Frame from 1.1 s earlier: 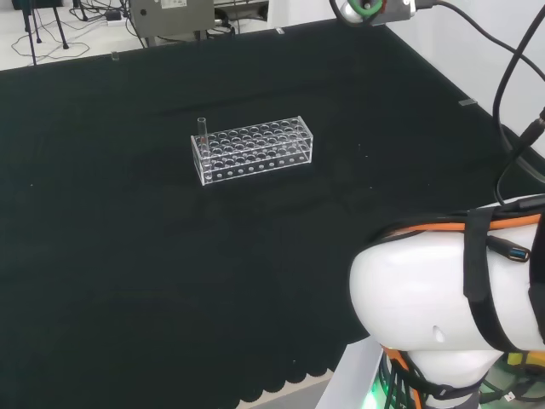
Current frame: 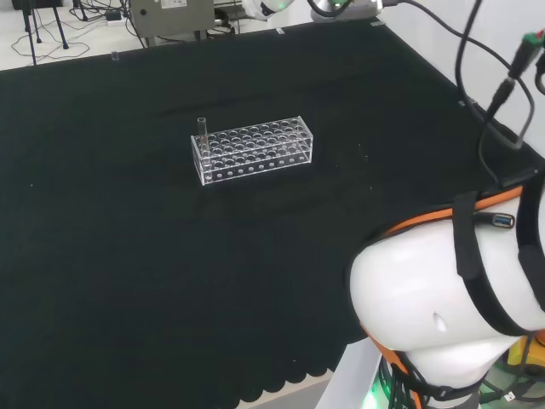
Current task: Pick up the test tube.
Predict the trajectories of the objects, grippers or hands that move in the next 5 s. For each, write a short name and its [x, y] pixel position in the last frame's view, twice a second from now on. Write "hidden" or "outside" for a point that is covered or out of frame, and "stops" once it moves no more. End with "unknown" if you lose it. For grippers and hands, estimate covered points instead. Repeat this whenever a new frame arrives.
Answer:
robot's hand: outside outside [223, 24] [211, 50] [210, 63] [208, 82] [211, 102] [210, 114] [202, 119] [205, 122] [208, 124]

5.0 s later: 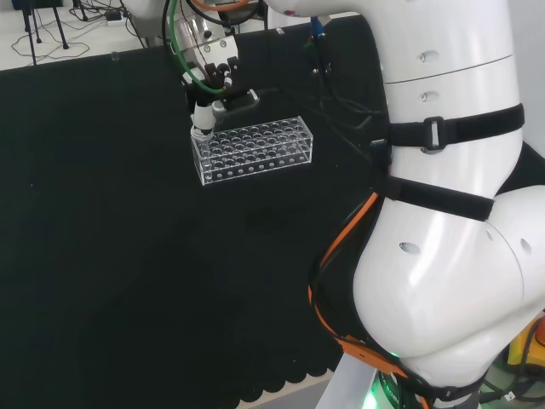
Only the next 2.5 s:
clear test tube: [205, 148] [205, 148] [206, 141] [206, 133] [208, 126] [209, 118]
robot's hand: [208, 124] [203, 125] [214, 113] [216, 105] [219, 97] [222, 90]

